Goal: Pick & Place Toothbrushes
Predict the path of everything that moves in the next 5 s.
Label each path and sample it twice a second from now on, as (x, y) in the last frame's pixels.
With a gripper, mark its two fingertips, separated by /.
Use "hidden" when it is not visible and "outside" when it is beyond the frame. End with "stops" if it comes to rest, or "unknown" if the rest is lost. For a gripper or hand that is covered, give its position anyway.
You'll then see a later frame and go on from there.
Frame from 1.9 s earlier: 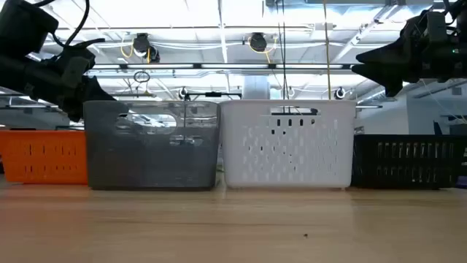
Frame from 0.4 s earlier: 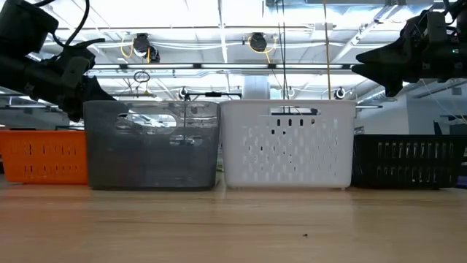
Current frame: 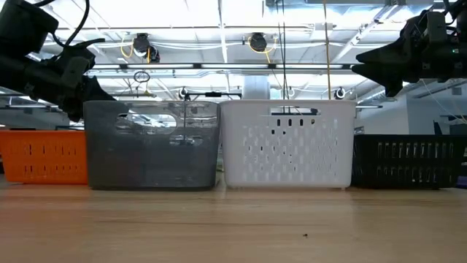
robot's left gripper: (129, 112)/(129, 109) (133, 97)/(134, 93) (135, 80)/(137, 77) (136, 81)/(138, 78) (136, 83)/(138, 80) (136, 84)/(138, 82) (136, 85)/(138, 82) (136, 85)/(138, 82) (136, 85)/(138, 82) (136, 85)/(138, 82) (139, 63)/(140, 59)
robot's right gripper: (355, 75)/(352, 83) (357, 43)/(353, 53) (342, 49)/(343, 57) (282, 89)/(286, 92) (269, 131)/(272, 130) (277, 155)/(279, 151) (270, 149)/(272, 146) (273, 164)/(274, 160) (273, 161)/(273, 161) (267, 121)/(267, 121) (259, 95)/(259, 95)

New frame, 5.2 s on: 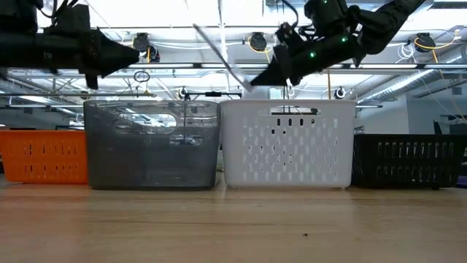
packaged toothbrush: (224, 57) (220, 36) (221, 30) (224, 29) (221, 30) (214, 34) (186, 51) (181, 70) (186, 95) (186, 104) (185, 112)
robot's left gripper: (141, 57)/(142, 52) (180, 43)/(182, 39) (213, 23)/(215, 19) (219, 23)/(221, 19) (231, 19)/(232, 18) (225, 18)/(225, 17) (202, 37)/(201, 37) (199, 81)/(199, 82) (202, 114)/(201, 116) (197, 119)/(194, 123) (196, 106)/(189, 114)
robot's right gripper: (251, 81)/(251, 81) (242, 60)/(242, 60) (242, 58)/(242, 58) (241, 56)/(241, 56) (242, 61)/(242, 61) (243, 65)/(244, 66) (244, 67)/(245, 70) (244, 67)/(245, 69) (244, 68)/(245, 70) stops

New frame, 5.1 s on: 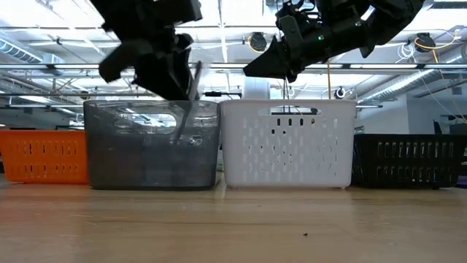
packaged toothbrush: (185, 115) (181, 145) (177, 175) (177, 175) (177, 175) (177, 175) (177, 175) (198, 137) (218, 99) (235, 66) (235, 59)
robot's left gripper: (196, 98)/(189, 105) (196, 85)/(191, 92) (196, 105)/(195, 110) (205, 119)/(207, 122) (208, 136)/(210, 137) (213, 145)/(215, 147) (213, 152)/(214, 152) (213, 137)/(213, 137) (208, 92)/(208, 92) (204, 64)/(204, 64) (203, 61)/(203, 61)
robot's right gripper: (245, 71)/(246, 73) (245, 71)/(246, 73) (247, 77)/(248, 79) (248, 80)/(249, 81) (250, 84)/(251, 85) (250, 84)/(251, 86) (251, 86)/(252, 87) (252, 89)/(253, 91) (253, 91)/(254, 92) (246, 73)/(247, 75) (243, 65)/(248, 72)

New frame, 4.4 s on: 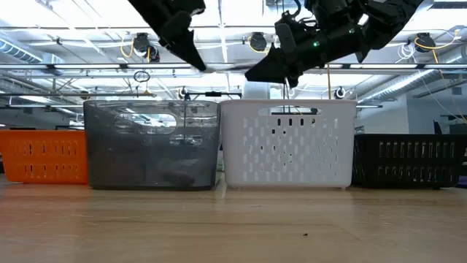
packaged toothbrush: (235, 68) (235, 60) (235, 53) (234, 49) (232, 47) (226, 49) (215, 44) (199, 59) (182, 79) (182, 80) (210, 127)
robot's left gripper: (205, 67)/(205, 67) (203, 62)/(203, 62) (204, 57)/(204, 57) (204, 53)/(204, 53) (198, 51)/(199, 51) (182, 38)/(183, 38) (180, 36)/(181, 36) (178, 39)/(178, 39) stops
robot's right gripper: (246, 75)/(248, 77) (244, 68)/(247, 73) (241, 50)/(247, 61) (242, 42)/(243, 46) (241, 39)/(242, 41) (238, 34)/(238, 36) (228, 24)/(229, 25) (189, 48)/(190, 48) (183, 62)/(184, 61) (184, 64)/(186, 61) (183, 70)/(190, 62)

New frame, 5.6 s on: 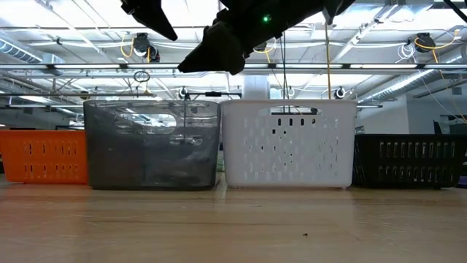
packaged toothbrush: hidden hidden hidden hidden hidden hidden hidden hidden hidden (212, 58) (224, 27)
robot's right gripper: (183, 70)/(189, 62) (197, 82)/(205, 74) (230, 104)/(235, 100) (251, 126)/(254, 123) (253, 135)/(255, 131) (252, 145)/(254, 139) (253, 147)/(254, 142) (254, 156)/(254, 153) (254, 143)/(254, 143) (244, 95)/(244, 95) (250, 46)/(251, 46)

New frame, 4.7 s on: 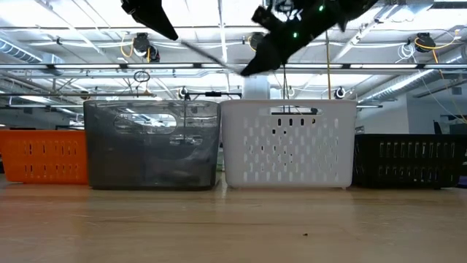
packaged toothbrush: (212, 58) (233, 7) (240, 2) (246, 1) (238, 1) (233, 2) (227, 5) (207, 21) (194, 39) (185, 64) (182, 86)
robot's left gripper: (177, 39)/(177, 39) (185, 31)/(185, 31) (204, 15)/(206, 10) (213, 13)/(216, 4) outside outside outside (225, 7)/(225, 6) (209, 48)/(209, 47) (196, 87)/(196, 87) (188, 113)/(187, 113)
robot's right gripper: (244, 72)/(244, 72) (256, 32)/(256, 32) (257, 22)/(257, 22) (257, 14)/(257, 14) (250, 20)/(250, 21) (245, 9)/(245, 9) (240, 20)/(241, 20) (241, 24)/(243, 26) (240, 27)/(243, 29) (241, 33)/(244, 35) (241, 36)/(244, 37)

